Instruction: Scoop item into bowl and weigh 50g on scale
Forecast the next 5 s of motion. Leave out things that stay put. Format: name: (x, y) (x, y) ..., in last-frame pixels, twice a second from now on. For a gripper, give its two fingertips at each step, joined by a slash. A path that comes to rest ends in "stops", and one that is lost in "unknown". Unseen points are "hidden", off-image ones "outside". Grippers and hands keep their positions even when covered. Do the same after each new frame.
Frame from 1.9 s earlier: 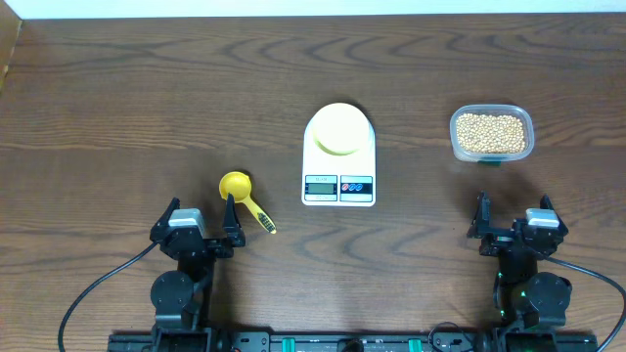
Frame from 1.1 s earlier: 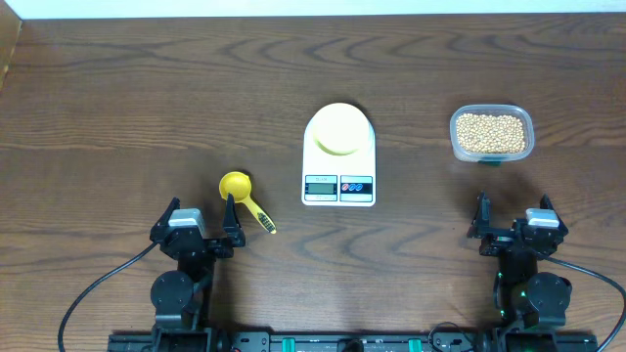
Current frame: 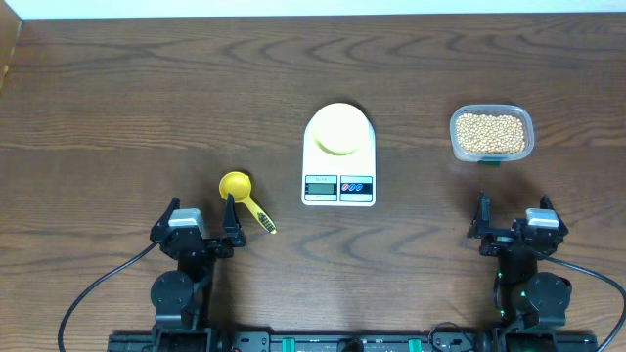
robot's left gripper: (180, 199)/(230, 197) (180, 199)/(230, 197) (180, 199)/(230, 197) (180, 200)/(230, 197) (180, 196)/(229, 191) (168, 168)/(222, 163) (163, 143)/(219, 142) (183, 162)/(231, 165) (190, 174)/(237, 177) (194, 177)/(239, 180) (197, 181)/(241, 184)

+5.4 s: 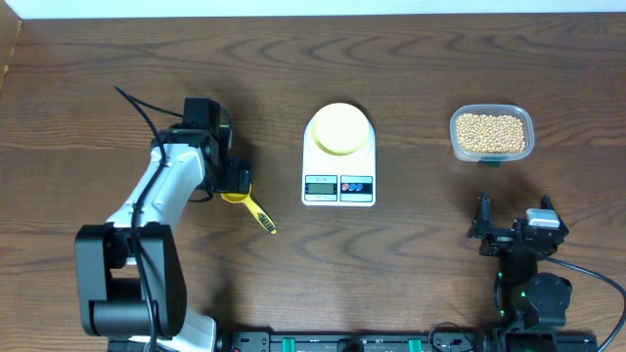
robot's left gripper: (198, 180)/(241, 183) (197, 180)/(240, 183) (197, 183)/(241, 185) (199, 190)/(241, 193) (199, 189)/(241, 191) (199, 189)/(241, 191) (202, 189)/(238, 191) (211, 189)/(229, 191) (217, 190)/(224, 190) stops

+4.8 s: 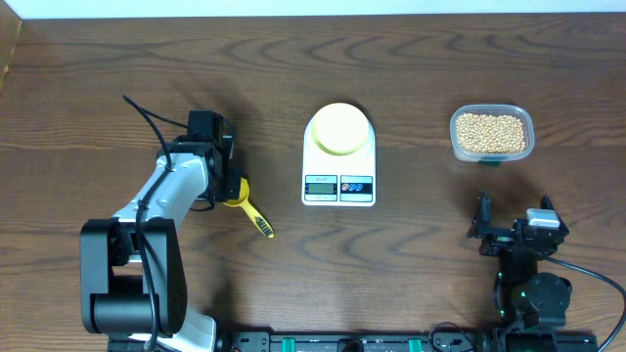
yellow measuring scoop: (243, 202) (242, 198) (242, 184) (255, 184) (272, 187) (281, 186) (282, 185) (283, 185) (285, 184) (298, 182) (324, 180)
robot's left gripper: (219, 190)/(221, 190) (219, 187)/(220, 188) (212, 171)/(213, 171) (235, 177)/(236, 176) (244, 194)/(245, 193) (255, 194)/(256, 193) (256, 194)/(257, 193) (256, 194)/(257, 193) (256, 194)/(257, 193) (278, 187)/(279, 186) (302, 181)/(304, 180)
robot's right gripper: (483, 193)/(540, 198) (483, 193)/(540, 198) (483, 193)/(540, 198) (483, 193)/(540, 198) (483, 193)/(540, 198) (473, 194)/(529, 194) (469, 189)/(526, 183) (425, 164)/(464, 147) (417, 141)/(435, 145) (379, 157)/(396, 169) (348, 180)/(366, 188)

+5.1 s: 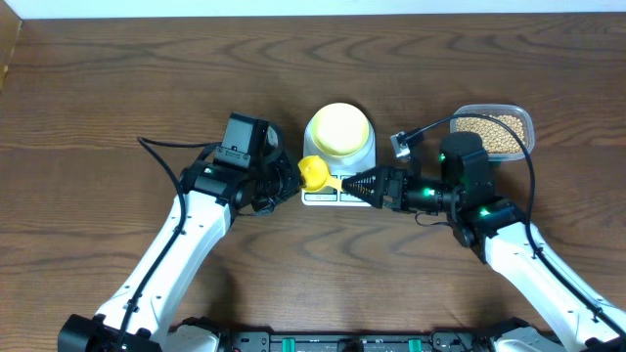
yellow measuring scoop: (330, 180) (337, 177) (340, 176) (338, 175) (343, 177) (347, 179) (350, 180) stops
robot's left gripper: (302, 181)/(303, 180) (311, 182)/(312, 181) (313, 184)/(314, 183) (314, 187)/(315, 186) (322, 192)/(323, 191) (322, 192)/(323, 191) (326, 196)/(327, 194) (326, 196)/(327, 194) (322, 200)/(331, 189) (316, 208)/(337, 181) (309, 206)/(334, 171)
robot's right gripper: (344, 184)/(362, 190) (342, 186)/(360, 191) (344, 180)/(360, 184) (348, 176)/(362, 180) (351, 176)/(360, 178) (352, 175)/(360, 178) (354, 174)/(360, 176) stops

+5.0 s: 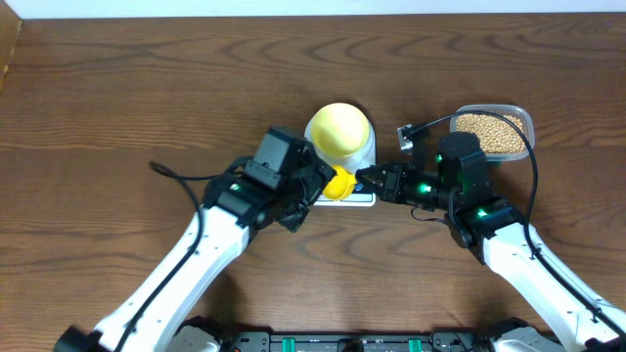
yellow measuring scoop: (353, 181) (353, 178) (354, 176) (354, 173) (373, 162) (394, 154) (417, 153) (418, 147) (423, 144) (427, 142) (438, 137)
robot's left gripper: (309, 206)/(334, 171) (290, 185)/(323, 160) (286, 176)/(327, 170) (285, 174)/(327, 172) (282, 173)/(325, 171) (272, 180)/(319, 180) (269, 180)/(316, 192) (269, 178)/(315, 195) (268, 181)/(314, 199) stops
robot's right gripper: (358, 174)/(358, 174) (365, 173)/(365, 173) (361, 176)/(361, 176) (360, 165)/(360, 165) (375, 155)/(375, 155) (394, 147)/(394, 147) (414, 143)/(414, 143) (417, 138)/(417, 138) (418, 136)/(418, 136) (425, 133)/(425, 133) (435, 130)/(435, 130)

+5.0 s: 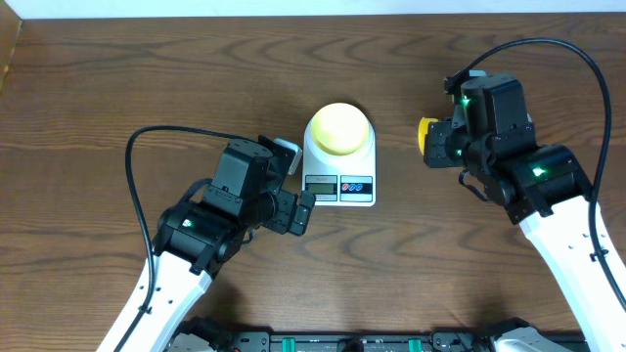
yellow measuring scoop: (438, 137) (446, 134) (455, 131) stops
robot's left gripper: (268, 180)/(314, 200) (268, 183)/(313, 205) (282, 186)/(323, 211) (296, 186)/(337, 208) (304, 185)/(344, 208) (300, 182)/(343, 195) (297, 182)/(340, 193) (302, 175)/(345, 187) stops
robot's right gripper: (435, 130)/(435, 130) (442, 127)/(442, 127) (454, 124)/(454, 124) stops

